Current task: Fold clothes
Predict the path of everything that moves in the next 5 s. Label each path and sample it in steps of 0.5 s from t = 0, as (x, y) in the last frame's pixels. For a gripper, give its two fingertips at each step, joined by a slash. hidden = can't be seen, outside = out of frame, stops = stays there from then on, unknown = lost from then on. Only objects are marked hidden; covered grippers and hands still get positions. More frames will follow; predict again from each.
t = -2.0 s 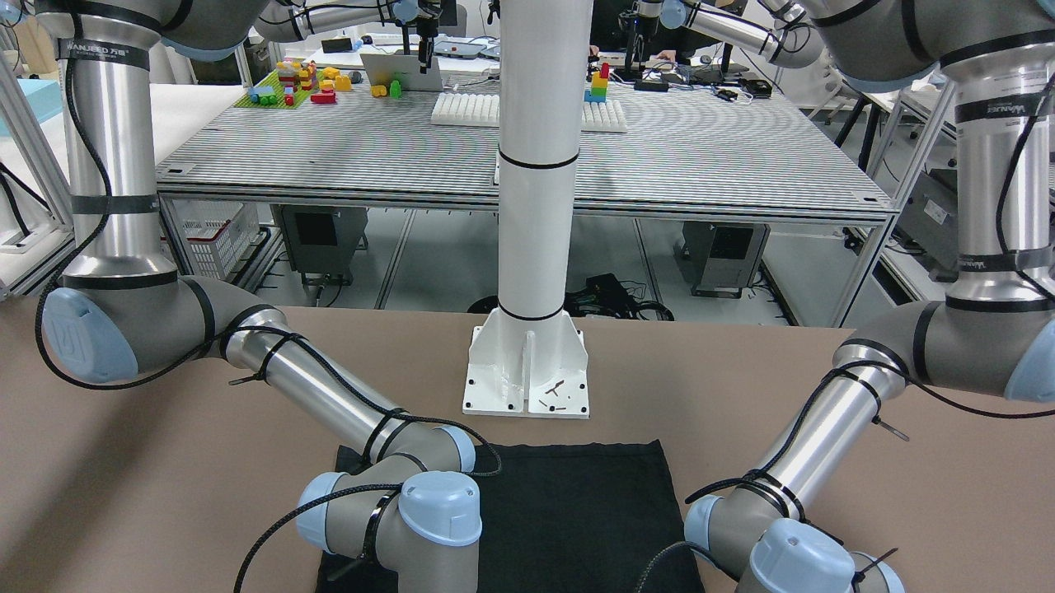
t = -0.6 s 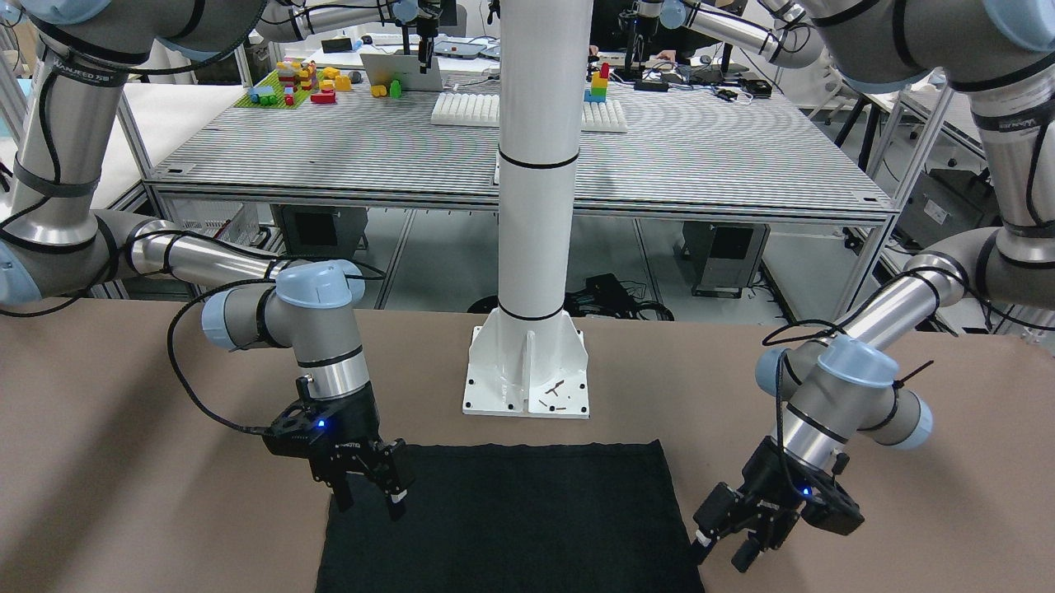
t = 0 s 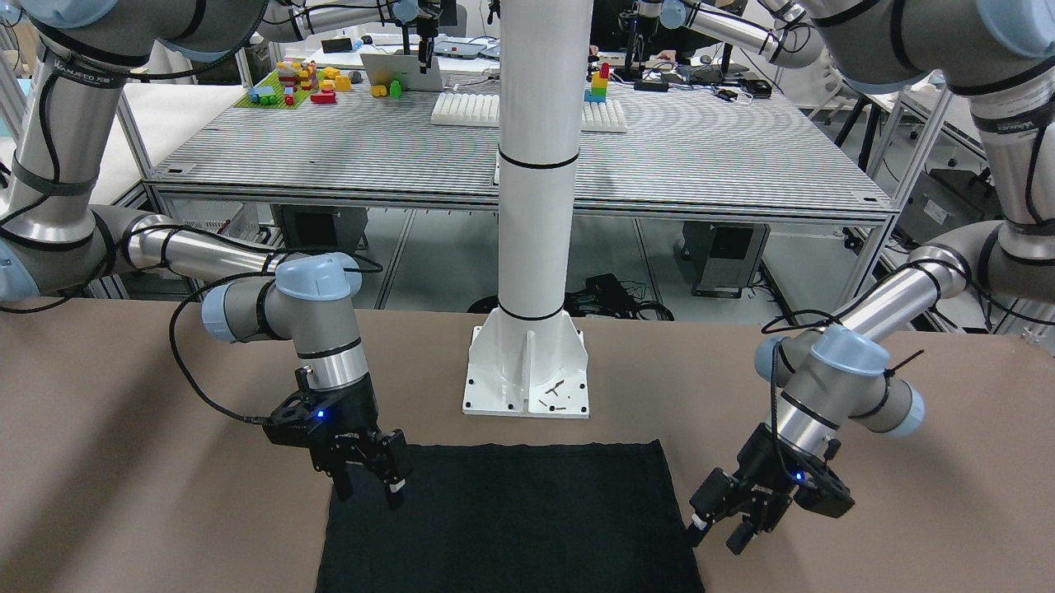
left gripper: (345, 499)/(396, 507) (350, 478)/(396, 482) (355, 458)/(397, 457) (356, 455)/(397, 453) (356, 455)/(397, 453) (355, 456)/(395, 454) (345, 456)/(385, 455) (328, 455)/(367, 456) (321, 456)/(359, 457) stops
right gripper: (691, 545)/(734, 552) (667, 491)/(705, 496) (643, 437)/(676, 441) (636, 438)/(667, 441) (636, 445)/(662, 448) (643, 448)/(659, 450) stops

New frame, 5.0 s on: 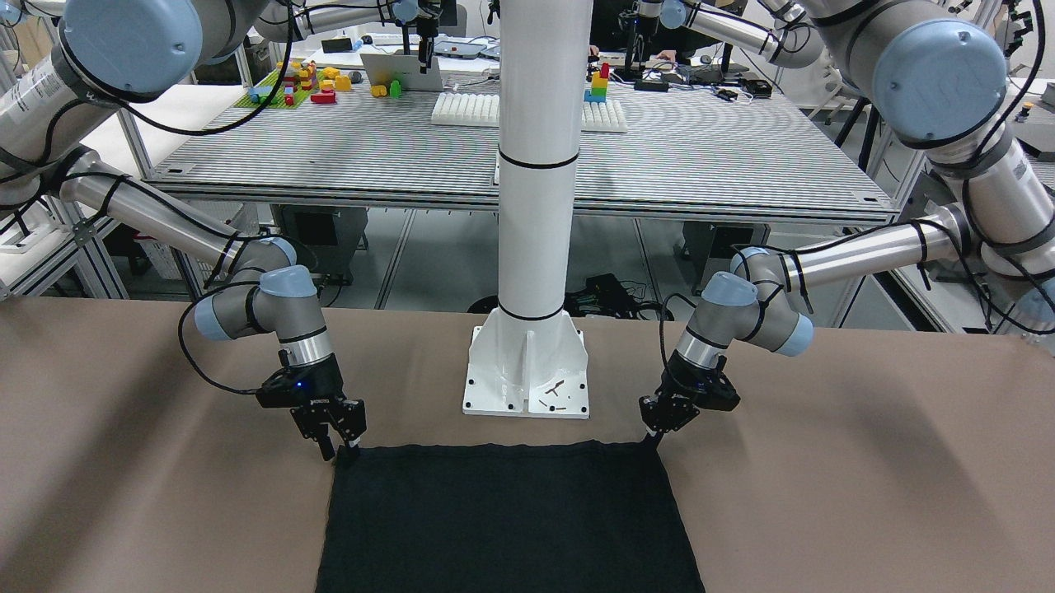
black T-shirt: (508, 522) (508, 522) (508, 522) (508, 521) (508, 522) (509, 524) (511, 507) (510, 484) (509, 483) (509, 520) (514, 541)
left gripper: (328, 460)/(353, 456) (334, 457)/(351, 455) (340, 454)/(349, 453) (342, 452)/(349, 451) (345, 449)/(351, 448) (349, 444)/(356, 443) (351, 409)/(356, 406) (357, 367)/(362, 364) (356, 370)/(362, 367) (340, 447)/(347, 444) outside
right gripper: (648, 446)/(653, 448) (647, 446)/(652, 447) (646, 444)/(651, 446) (646, 441)/(651, 443) (659, 446)/(664, 448) (687, 459)/(692, 462) (652, 399)/(656, 403) (635, 341)/(638, 346) (634, 350)/(639, 354) (642, 455)/(649, 458) outside

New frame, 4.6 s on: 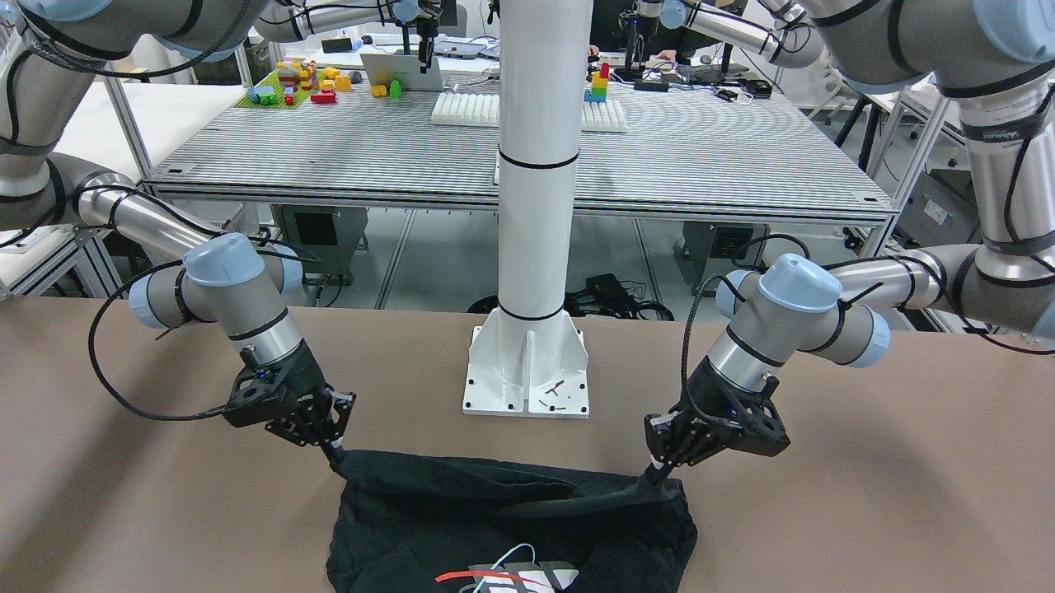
black T-shirt: (509, 530) (515, 544) (521, 558) (524, 568) (524, 570) (524, 570) (524, 570) (522, 569) (517, 568) (511, 567) (525, 565)

